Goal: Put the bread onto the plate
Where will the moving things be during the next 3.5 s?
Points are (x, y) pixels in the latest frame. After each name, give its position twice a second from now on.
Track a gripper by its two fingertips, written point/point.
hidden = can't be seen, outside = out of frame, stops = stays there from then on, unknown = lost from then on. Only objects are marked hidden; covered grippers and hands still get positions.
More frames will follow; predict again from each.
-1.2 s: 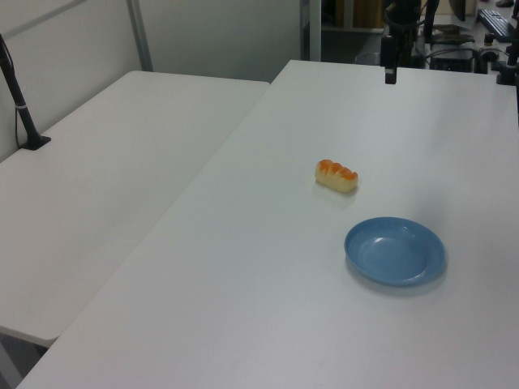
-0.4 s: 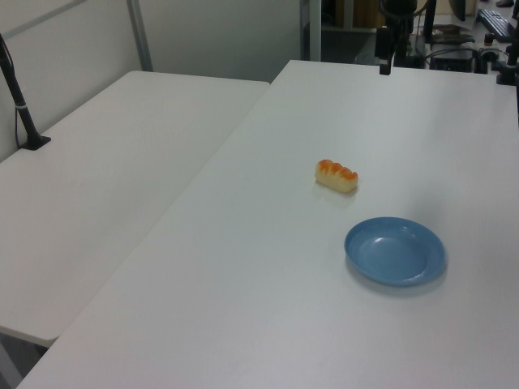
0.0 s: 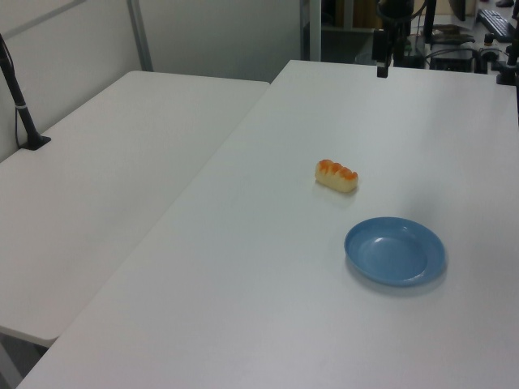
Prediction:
orange-topped bread roll: (337, 176) (337, 176) (337, 176) (340, 172) (346, 164) (379, 185) (401, 228) (405, 250)
gripper: (397, 60)/(382, 76) (363, 77)/(347, 92) (341, 126)/(323, 141) (339, 164)/(321, 182) (339, 161)/(333, 169) (374, 179)/(370, 188) (400, 230)/(394, 248) (396, 205)/(384, 233)

